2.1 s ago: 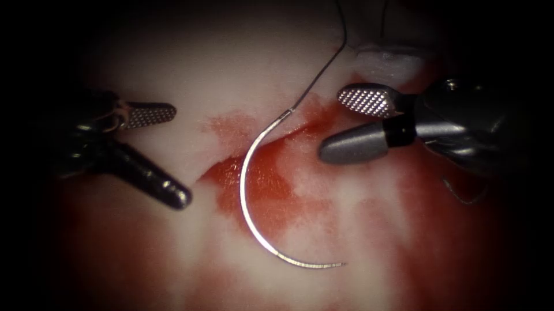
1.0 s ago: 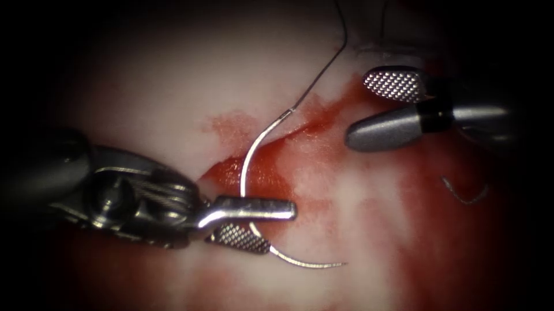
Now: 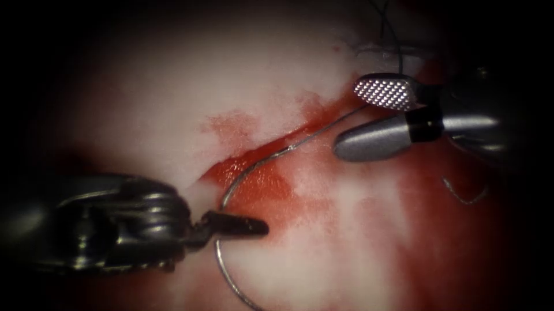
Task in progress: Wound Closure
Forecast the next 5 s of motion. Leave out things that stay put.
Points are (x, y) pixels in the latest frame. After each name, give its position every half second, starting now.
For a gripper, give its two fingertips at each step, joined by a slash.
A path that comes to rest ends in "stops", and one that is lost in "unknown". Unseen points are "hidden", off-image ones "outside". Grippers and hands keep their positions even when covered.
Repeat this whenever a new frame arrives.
curved suture needle: (234, 219) (234, 219) (229, 198) (224, 176) (238, 167) (281, 180) (314, 190) (317, 191) (315, 169) (303, 98) (289, 41)
braided suture thread: (381, 97) (381, 97) (345, 72) (310, 46) (296, 32) (316, 34) (332, 36) (330, 36) (366, 39) (427, 35) (437, 22)
left gripper: (267, 228)/(260, 232) (294, 243)/(287, 246) (269, 226)/(262, 233) (244, 209)/(236, 219) (247, 204)/(239, 216) (292, 216)/(286, 227) (328, 225)/(323, 237) (322, 216)/(317, 233) (271, 183)/(264, 185) (265, 171)/(259, 145) (299, 169)/(296, 174)
right gripper: (334, 149)/(354, 86) (327, 153)/(349, 92) (339, 154)/(357, 90) (350, 154)/(365, 89) (345, 154)/(360, 90) (316, 151)/(334, 96) (290, 147)/(307, 106) (281, 137)/(284, 122) (293, 107)/(295, 87) (304, 66)/(306, 41) outside

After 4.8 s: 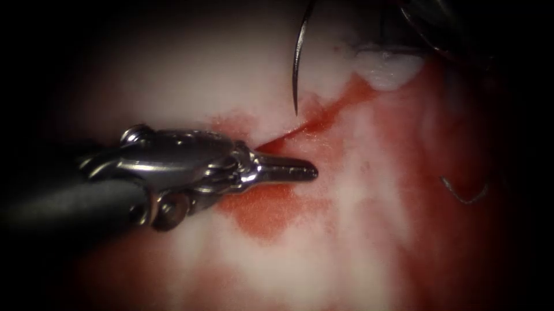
curved suture needle: (300, 41) (271, 41) (268, 36) (265, 30) (268, 37) (272, 54) (264, 68) (254, 68) (252, 70) (254, 73) (255, 81)
braided suture thread: (437, 22) hidden hidden (419, 55) (421, 72) (419, 104) (404, 135) (398, 141) (396, 145) (395, 153) (396, 167)
left gripper: (318, 172)/(314, 176) (271, 165)/(268, 170) (278, 172)/(275, 177) (285, 179)/(282, 185) (289, 185)/(286, 191) (292, 192)/(289, 197) (297, 200)/(294, 205) stops
right gripper: outside outside outside outside outside (262, 14)/(263, 35) (240, 27)/(241, 50) (229, 26)/(230, 50) (226, 29)/(227, 52) (226, 34)/(227, 56) (226, 44)/(227, 66)

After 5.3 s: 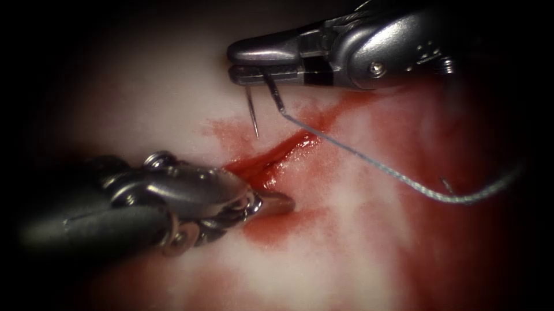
curved suture needle: (257, 88) (261, 97) (258, 99) (256, 108) (256, 116) (256, 124) (257, 133) (261, 145) (266, 152) (271, 157) (273, 162)
braided suture thread: (399, 175) (402, 173) (400, 158) (399, 146) (396, 124) (392, 101) (382, 79) (363, 55) (312, 36) (265, 32) (262, 38)
left gripper: (293, 201)/(291, 206) (297, 209)/(294, 214) (300, 220)/(297, 226) (300, 223)/(297, 228) (301, 224)/(297, 230) (301, 226)/(298, 231) (299, 229)/(296, 234) (295, 232)/(292, 237) (288, 236)/(284, 241) (280, 236)/(276, 241) (274, 227)/(263, 240)
right gripper: (228, 53)/(229, 73) (236, 59)/(238, 80) (234, 53)/(236, 75) (228, 55)/(230, 77) (223, 55)/(226, 78) (219, 56)/(222, 78) (217, 62)/(221, 84) (219, 75)/(224, 96) (229, 94)/(231, 100) (239, 124)/(238, 111) (242, 141)/(242, 130)

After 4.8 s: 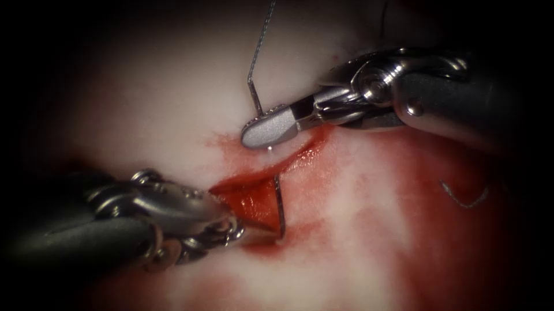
curved suture needle: (273, 162) (273, 162) (273, 161) (272, 161) (259, 165) (270, 172) (256, 167) (243, 161) (222, 148) (191, 123) (161, 99)
braided suture thread: (261, 38) (262, 38) (262, 38) (260, 38) (263, 39) (270, 48) (272, 56) (274, 65) (275, 73) (274, 77) (275, 80)
left gripper: (278, 234)/(274, 239) (268, 217)/(246, 241) (267, 197)/(240, 235) (308, 182)/(291, 215) (293, 198)/(287, 211) (305, 221)/(306, 196) (295, 221)/(296, 196) (285, 222)/(286, 195) (270, 212)/(271, 184) (246, 183)/(249, 152) (222, 149)/(225, 113)
right gripper: (242, 141)/(242, 130) (242, 140)/(242, 130) (242, 140)/(242, 130) (240, 141)/(240, 130) (230, 143)/(229, 130) (249, 149)/(248, 113) (263, 117)/(263, 83) (277, 85)/(278, 52) (281, 67)/(285, 35) (272, 65)/(276, 38) (261, 54)/(264, 44)

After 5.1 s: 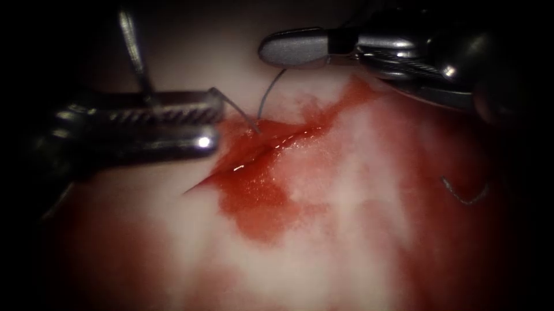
curved suture needle: (155, 94) (144, 78) (117, 30) hidden hidden hidden hidden hidden hidden hidden hidden
braided suture thread: (275, 80) (269, 85) (252, 128) (268, 141) (283, 154) (303, 164) (340, 159) (348, 157) (348, 156) (346, 156) (343, 156)
left gripper: (217, 143)/(221, 105) (205, 125)/(209, 89) (164, 69)/(164, 39) outside outside outside outside outside outside outside outside
right gripper: (259, 52)/(261, 45) (223, 109)/(224, 101) (227, 173)/(223, 164) (274, 214)/(269, 205) (321, 255)/(315, 247) (377, 287)/(370, 279) (467, 280)/(461, 272) outside outside outside outside

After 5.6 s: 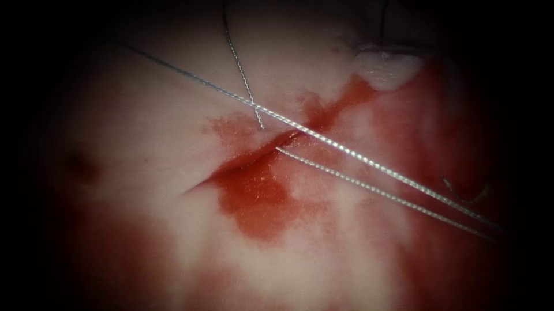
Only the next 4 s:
curved suture needle: hidden hidden hidden hidden (133, 59) (140, 70) stops
braided suture thread: (340, 156) (338, 156) (348, 151) (364, 165) (379, 180) (351, 203) (321, 194) (337, 193) (358, 195)
left gripper: outside outside outside outside (166, 121)/(167, 99) (172, 132)/(174, 110) stops
right gripper: outside outside outside outside (367, 134)/(364, 126) (316, 177)/(312, 169) (286, 204)/(283, 196) (307, 206)/(304, 199) (334, 205)/(331, 197)

